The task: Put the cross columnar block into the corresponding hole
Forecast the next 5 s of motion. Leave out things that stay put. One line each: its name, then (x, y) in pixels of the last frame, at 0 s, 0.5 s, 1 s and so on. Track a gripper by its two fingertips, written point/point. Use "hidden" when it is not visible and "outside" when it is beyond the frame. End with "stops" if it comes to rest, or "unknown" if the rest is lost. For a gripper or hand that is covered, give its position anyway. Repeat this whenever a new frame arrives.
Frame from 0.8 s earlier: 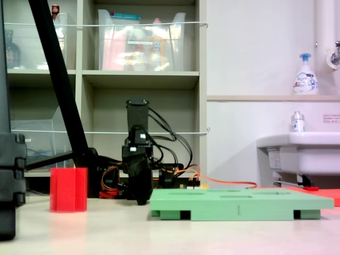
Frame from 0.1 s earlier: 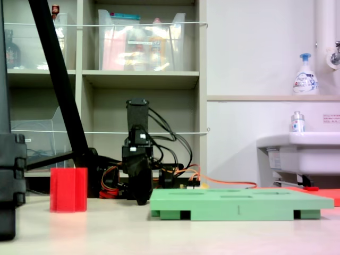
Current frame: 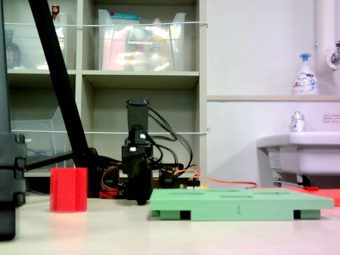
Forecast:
red cross-shaped block: (69, 190) (69, 190) (69, 190) (69, 190) (69, 190) (70, 188) (103, 173) (137, 158) (199, 163) (242, 166) (256, 174)
black robot gripper: (140, 202)/(143, 203) (91, 191)/(122, 202) (82, 139)/(115, 145) (49, 139)/(103, 156) (33, 161)/(93, 185) (46, 178)/(93, 184) (82, 164)/(127, 169) (118, 151)/(161, 155) (181, 155)/(221, 158) (222, 162)/(263, 159) (235, 169)/(277, 163)

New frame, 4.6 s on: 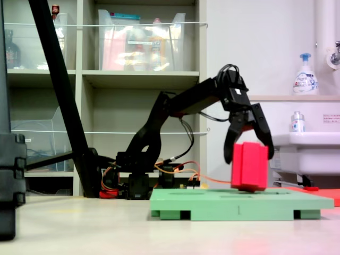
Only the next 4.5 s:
red cross-shaped block: (250, 167) (258, 175) (266, 184) (271, 189) stops
black robot gripper: (228, 163)/(270, 158) (237, 170)/(278, 165) (245, 178)/(287, 171) (247, 184)/(293, 178) (230, 174)/(290, 175) (214, 110)/(262, 109) (133, 38)/(159, 63) (126, 169)/(143, 178) (138, 203)/(141, 204) (137, 203)/(140, 204)

